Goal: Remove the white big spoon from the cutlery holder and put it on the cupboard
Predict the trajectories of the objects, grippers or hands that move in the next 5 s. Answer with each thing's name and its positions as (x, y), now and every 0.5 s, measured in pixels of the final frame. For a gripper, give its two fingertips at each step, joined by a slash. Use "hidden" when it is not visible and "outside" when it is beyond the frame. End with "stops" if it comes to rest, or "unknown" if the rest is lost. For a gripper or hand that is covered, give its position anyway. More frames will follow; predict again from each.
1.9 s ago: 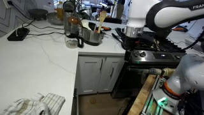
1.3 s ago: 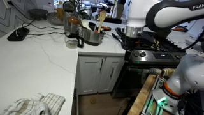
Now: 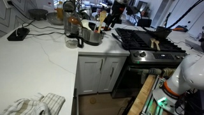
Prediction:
gripper: (112, 27)/(106, 30) (102, 20)/(97, 23) (100, 19)/(95, 21) (100, 20)/(94, 21) (97, 24)/(92, 23) (94, 28)/(89, 26) (91, 29)/(87, 28) (90, 29)/(88, 28) stops

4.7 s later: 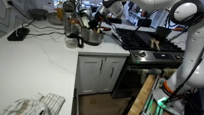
big white spoon: (87, 25) (87, 23) (87, 22) (87, 19) (92, 15) (103, 13) (113, 14) (117, 19) (116, 27) (114, 34) (112, 36)
light wooden spoon: (101, 21) (99, 21) (97, 21) stops
gripper: (89, 30)/(88, 30) (89, 29)/(88, 29) (88, 28)/(88, 27) (89, 26)/(88, 26) (95, 21)/(94, 21) (106, 19)/(105, 18) (116, 20)/(115, 20) (118, 24)/(118, 23) (116, 31)/(116, 30) (114, 37)/(114, 37) (112, 41)/(112, 41)

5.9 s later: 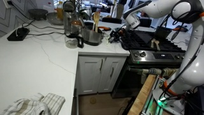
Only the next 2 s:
gripper: (110, 43)/(108, 40) (112, 43)/(108, 38) (117, 40)/(112, 37) (121, 31)/(116, 30) (125, 26)/(119, 26)

